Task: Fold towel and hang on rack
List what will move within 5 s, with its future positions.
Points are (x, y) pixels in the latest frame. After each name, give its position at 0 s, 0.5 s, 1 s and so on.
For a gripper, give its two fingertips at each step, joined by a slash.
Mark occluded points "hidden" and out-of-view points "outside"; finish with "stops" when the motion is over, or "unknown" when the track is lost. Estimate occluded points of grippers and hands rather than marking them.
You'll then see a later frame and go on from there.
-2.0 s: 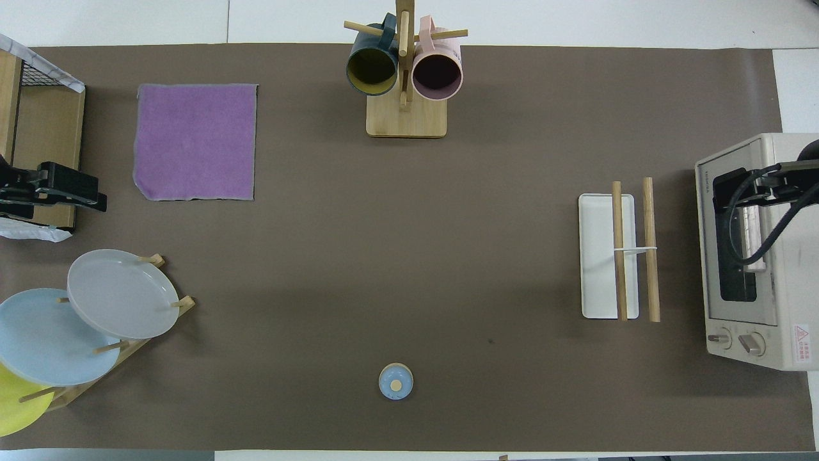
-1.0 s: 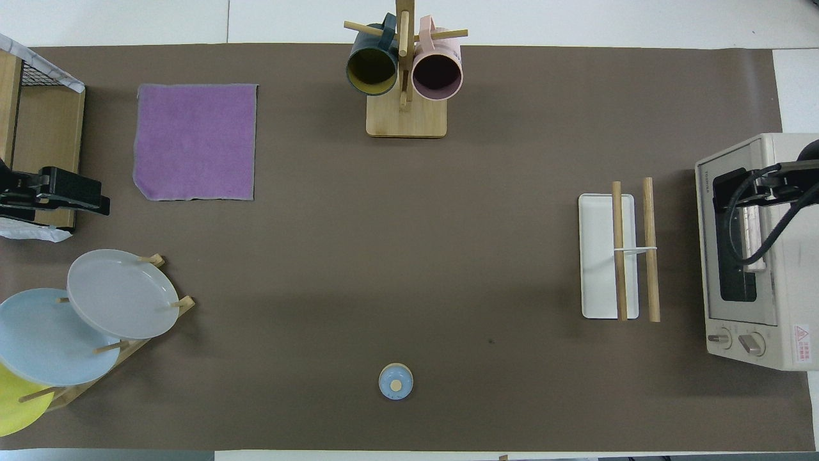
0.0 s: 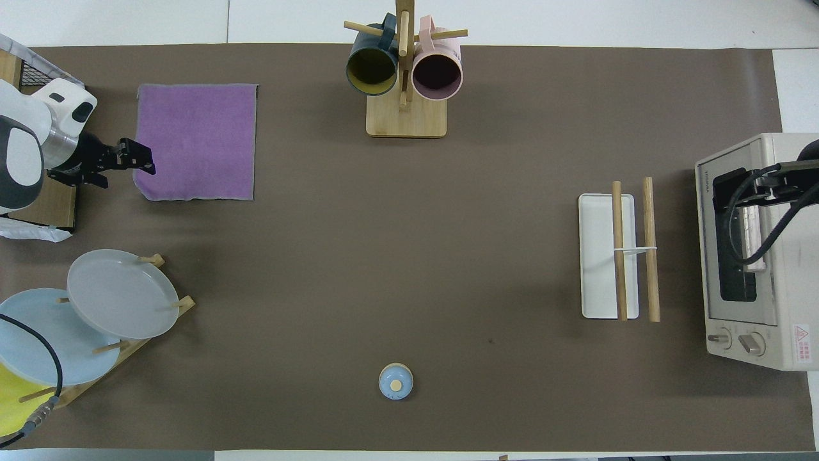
purple and gray towel: (196, 142) (196, 142) (196, 142) (196, 142) (195, 141) (195, 140) (203, 142) (225, 148) (232, 150) stops
robot's left gripper: (149, 169)/(104, 182) (145, 164)/(106, 177) (142, 166)/(117, 175) (133, 174)/(133, 174) (132, 171)/(132, 172) (129, 152)/(128, 152) (171, 151)/(170, 151) (245, 178)/(244, 178) (233, 179)/(203, 179) (201, 164)/(163, 169) (218, 168)/(184, 173)
robot's right gripper: (792, 201)/(720, 205) (792, 201)/(720, 205) (775, 201)/(704, 206) (744, 205)/(690, 209) (732, 206)/(689, 210) (719, 209)/(677, 212) (714, 216)/(672, 219) (665, 222)/(626, 212) (638, 228)/(597, 214) (570, 223)/(536, 191) (499, 226)/(479, 181)

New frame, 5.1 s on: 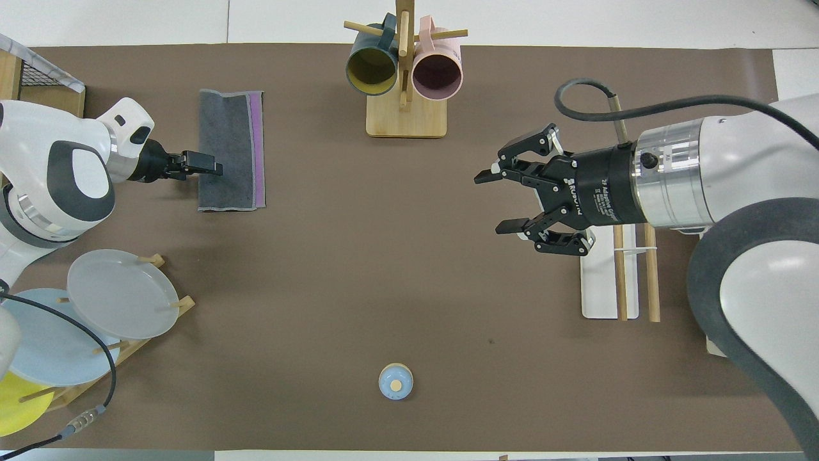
purple and gray towel: (232, 150) (232, 150) (233, 150) (232, 150) (244, 154) (261, 158) (310, 184) (369, 229) stops
robot's left gripper: (218, 168)/(185, 173) (222, 170)/(193, 174) (217, 172)/(204, 173) (212, 172)/(211, 173) (212, 153)/(211, 154) (241, 138)/(241, 139) (282, 153)/(282, 155) (360, 210)/(360, 212) stops
robot's right gripper: (498, 229)/(480, 183) (526, 237)/(506, 195) (514, 251)/(494, 208) (516, 253)/(494, 206) (518, 254)/(494, 204) (518, 254)/(494, 204) (510, 260)/(483, 210) (480, 245)/(457, 192) (433, 253)/(417, 194) (424, 254)/(408, 195) (401, 248)/(390, 204)

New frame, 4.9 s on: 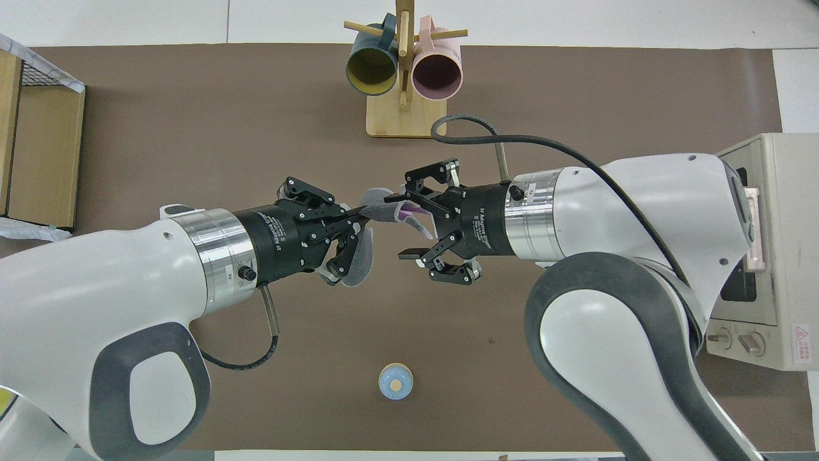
purple and gray towel: (375, 228) (372, 231) (376, 229) (408, 254) (474, 286) (544, 277) (610, 268) (604, 258) (624, 247) (648, 244) (667, 246)
robot's left gripper: (364, 211)/(365, 213) (364, 211)/(365, 212) (368, 209)/(376, 225) (324, 175)/(354, 237) (223, 164)/(231, 229) (179, 182)/(147, 231) (134, 188)/(70, 208) (146, 208)/(81, 214) (143, 199)/(78, 203) (126, 200)/(58, 203) (126, 200)/(58, 203)
robot's right gripper: (404, 253)/(390, 201) (391, 224)/(391, 222) (390, 224)/(390, 222) (420, 267)/(419, 266) (525, 286)/(524, 286) (608, 273)/(607, 273) (631, 256)/(629, 256) (567, 257)/(566, 257) (649, 235)/(648, 235) (697, 237)/(696, 237) (720, 240)/(718, 241)

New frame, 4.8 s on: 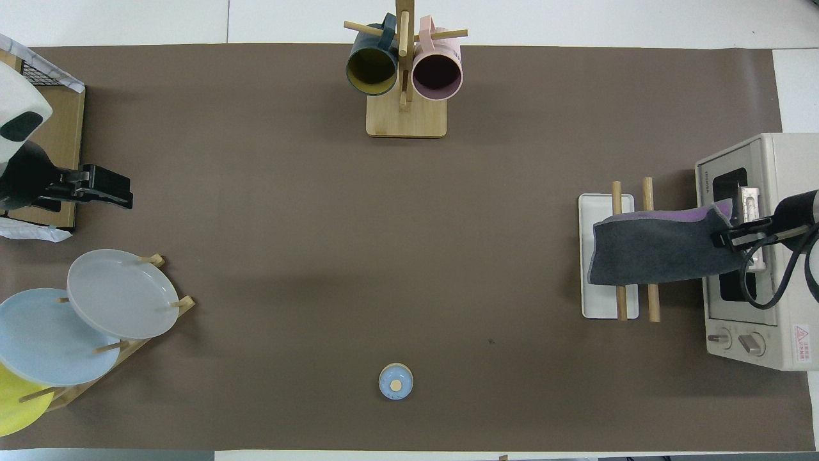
purple and gray towel: (667, 246) (668, 247) (632, 250) stops
robot's right gripper: (716, 239)/(715, 239) (715, 245)/(714, 246) (723, 245)/(707, 250) (758, 231)/(709, 248) (765, 230)/(704, 247) (769, 228)/(705, 238) (774, 222)/(709, 232) (775, 219)/(710, 228) (784, 214)/(718, 221) (788, 211)/(721, 216) (793, 204)/(726, 210)

